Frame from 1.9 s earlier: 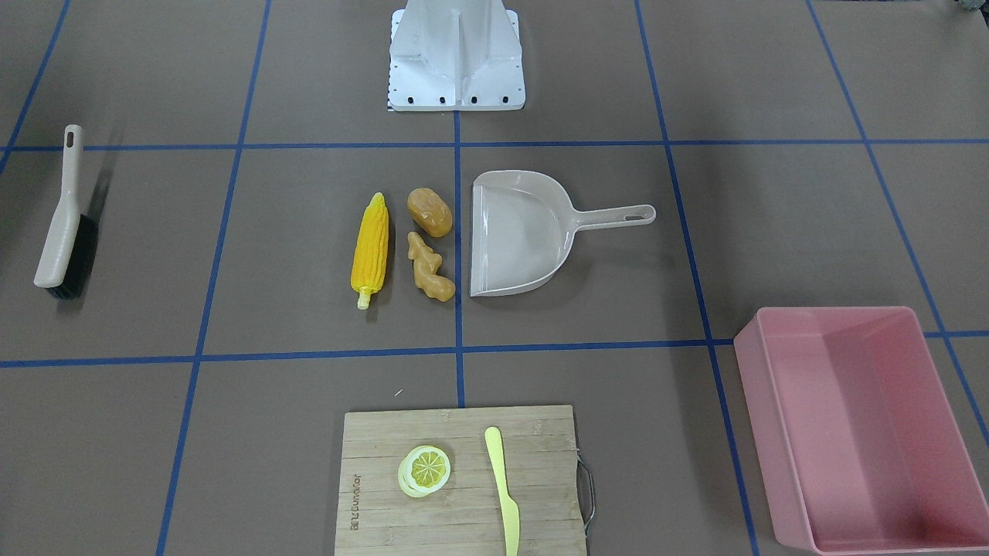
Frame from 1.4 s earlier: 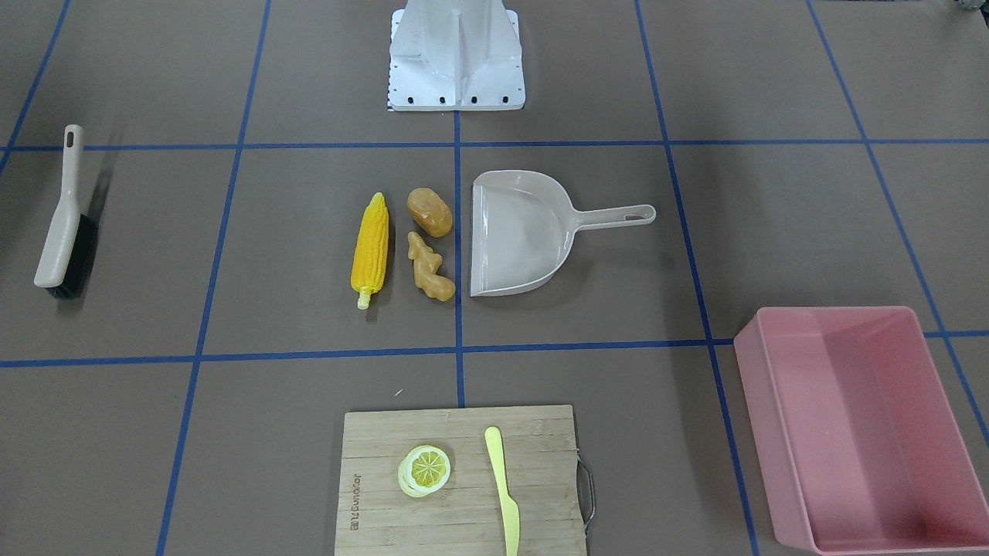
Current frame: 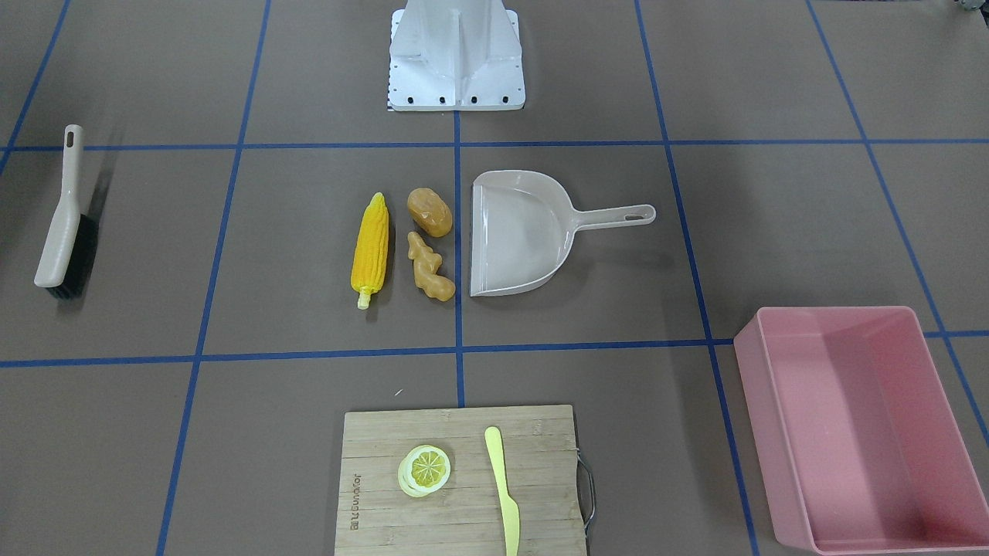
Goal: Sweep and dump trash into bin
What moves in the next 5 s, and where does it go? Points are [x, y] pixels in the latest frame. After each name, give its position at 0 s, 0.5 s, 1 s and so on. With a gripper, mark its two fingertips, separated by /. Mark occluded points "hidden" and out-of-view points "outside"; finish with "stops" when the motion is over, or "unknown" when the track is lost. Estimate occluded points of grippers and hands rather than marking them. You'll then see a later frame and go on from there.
robot's left gripper: outside [935, 251]/[865, 216] [827, 235]/[768, 186] [759, 228]/[711, 176] [696, 224]/[657, 171] [597, 193]/[585, 142] [574, 207]/[569, 160] [618, 220]/[609, 174] [628, 240]/[616, 196] [627, 255]/[615, 209] [615, 258]/[604, 212]
robot's right gripper: outside outside outside outside outside outside outside outside outside [27, 192]/outside [74, 181]/[19, 181]

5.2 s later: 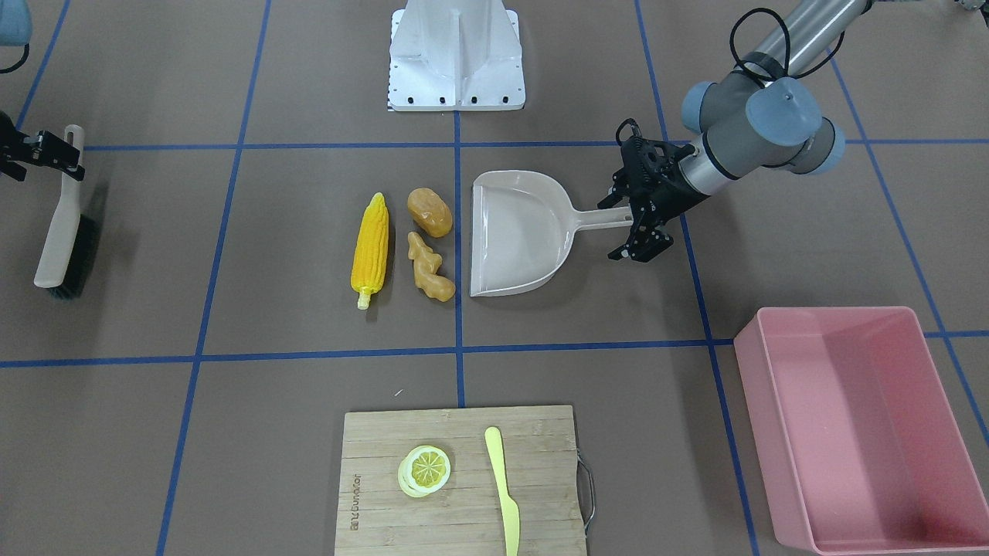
white brush with black bristles: [65, 230] [65, 230] [65, 230] [66, 229] [67, 228] [73, 228] [138, 235] [202, 242] [279, 237] [324, 235] [364, 234]
yellow corn cob: [371, 249] [371, 249] [371, 249] [371, 249] [371, 249] [371, 249] [371, 249] [371, 249] [371, 249] [390, 247] [411, 246]
brown potato: [430, 212] [430, 212] [430, 212] [430, 212] [430, 212] [430, 212] [430, 212] [430, 212] [430, 212] [438, 208] [448, 204]
tan ginger root: [428, 269] [428, 269] [428, 269] [428, 269] [428, 269] [428, 269] [428, 269] [428, 269] [428, 269] [439, 267] [451, 265]
robot's left gripper: [610, 258]/[600, 212] [595, 254]/[586, 209] [588, 249]/[579, 204] [585, 245]/[576, 200] [585, 241]/[575, 196] [588, 244]/[578, 199] [588, 250]/[578, 206] [580, 250]/[571, 206] stops
robot's right gripper: [81, 176]/[28, 177] [88, 169]/[33, 172] [105, 165]/[51, 167] [106, 161]/[53, 163] [96, 159]/[62, 160] [92, 153]/[77, 154] [138, 153]/[122, 155] [206, 165]/[191, 168] [281, 164]/[266, 166] [346, 149]/[331, 151] [377, 155]/[363, 157]

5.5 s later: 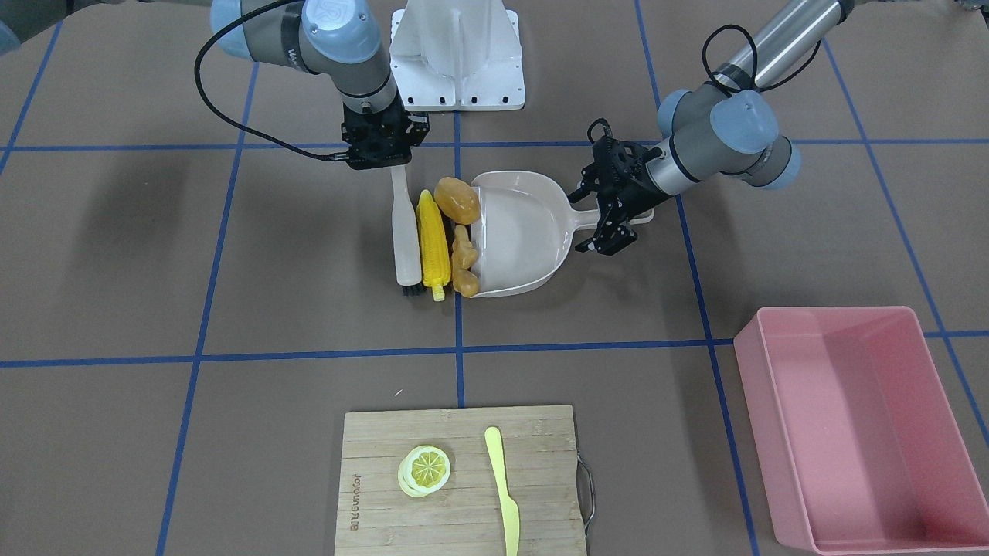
white brush with black bristles: [405, 233] [433, 229] [453, 227] [468, 227] [477, 230] [481, 231] [414, 226] [309, 229] [197, 239] [112, 249] [89, 254]
yellow corn cob: [433, 244] [460, 239] [481, 235] [494, 233] [501, 232] [507, 232] [505, 232] [505, 232] [505, 232] [503, 230] [497, 225]
brown potato: [457, 199] [472, 190] [491, 186] [511, 187] [517, 189] [522, 191] [522, 191] [522, 191] [522, 191] [520, 190] [512, 187]
tan ginger root: [464, 263] [496, 257] [516, 254] [526, 251] [533, 248] [539, 244] stops
robot's right gripper: [406, 158]/[392, 159] [434, 151]/[419, 153] [456, 152]/[442, 154] [464, 150]/[450, 152] [469, 150]/[455, 152] [477, 153]/[462, 155] [419, 142]/[403, 144] [329, 143]/[313, 144] [214, 160]/[197, 159] [129, 167]/[112, 167] [88, 175]/[71, 175]

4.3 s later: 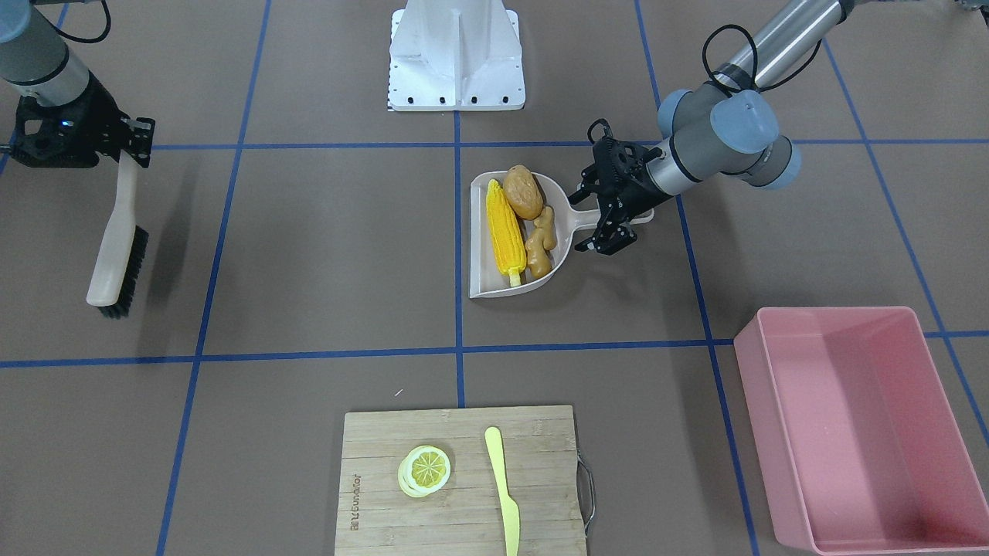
white brush with black bristles: [119, 247] [96, 252] [73, 258] [53, 262] [54, 261] [56, 258] [58, 254] stops
white dustpan: [530, 232] [526, 228] [521, 224] [524, 227] [583, 281] [671, 308] [774, 322] [835, 323] [815, 301] [795, 279] [750, 261]
yellow corn cob: [505, 232] [499, 227] [493, 222] [493, 223] [553, 277] [662, 328] [798, 378] [886, 413] [883, 418] [881, 423] [879, 426]
brown potato: [522, 191] [515, 188] [507, 185] [506, 187] [555, 234] [655, 281] [782, 329] [861, 374] [847, 416] [834, 457] [825, 474]
tan ginger root: [539, 244] [537, 239] [534, 234] [539, 235] [606, 278] [694, 301] [794, 313] [857, 326] [850, 339] [843, 352] [839, 360]
robot's left gripper: [577, 250]/[568, 206] [569, 240]/[565, 219] [567, 236]/[564, 220] [570, 230]/[567, 214] [633, 272]/[622, 255] [739, 285]/[720, 269] [820, 286]/[805, 277] [837, 253]/[834, 253] [822, 234]/[823, 236] [812, 212]/[810, 208] [797, 203]/[785, 188]
robot's right gripper: [149, 165]/[132, 164] [98, 173]/[81, 173] [81, 182]/[65, 182] [78, 182]/[62, 183] [78, 182]/[62, 183] [79, 182]/[64, 183] [85, 182]/[56, 183] [75, 176]/[22, 177] [8, 167]/outside outside outside

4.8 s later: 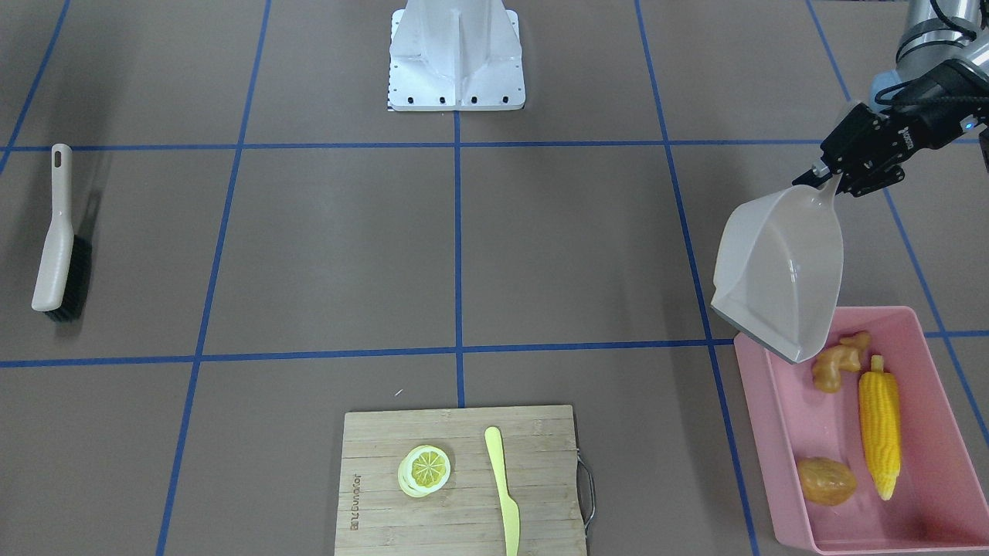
white dustpan: [783, 267] [709, 254] [643, 242] [602, 234] [561, 227] [547, 220] [546, 214] [545, 212] [543, 213] [542, 215] [539, 222]
brown potato: [827, 480] [823, 466] [821, 456] stops
robot's left gripper: [805, 204]/[796, 192] [770, 201]/[755, 182] [691, 225]/[676, 205] [623, 232]/[616, 216] [601, 227]/[599, 213] [598, 220]/[594, 204] [596, 218]/[593, 202] [594, 220]/[594, 204] [592, 221]/[592, 205] [588, 222]/[587, 206] [585, 227]/[583, 210]

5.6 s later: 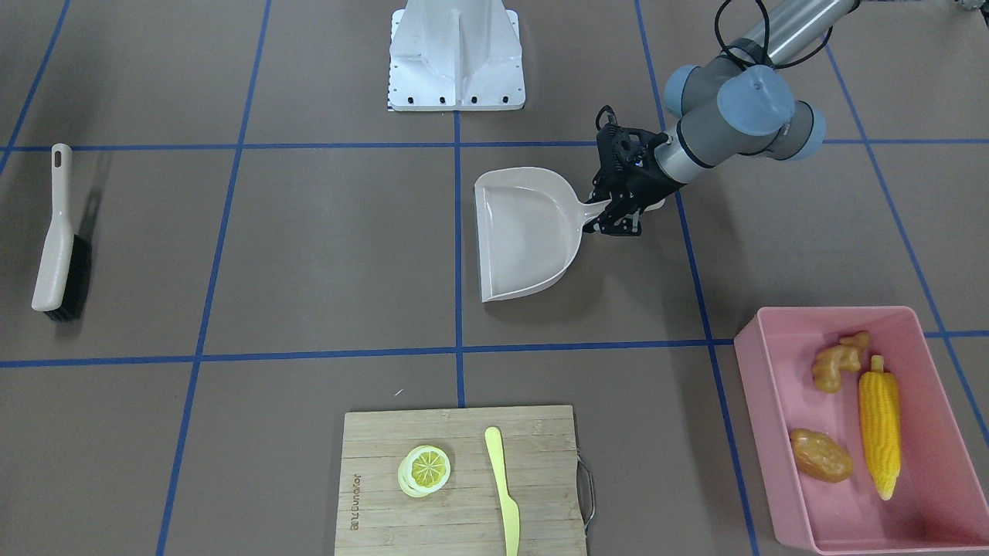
robot's left gripper: [584, 232]/[582, 215] [585, 235]/[581, 214] [594, 240]/[586, 194] [632, 232]/[617, 184] [730, 287]/[690, 245] [815, 293]/[758, 258] [936, 240]/[873, 214] outside/[978, 175] outside outside outside

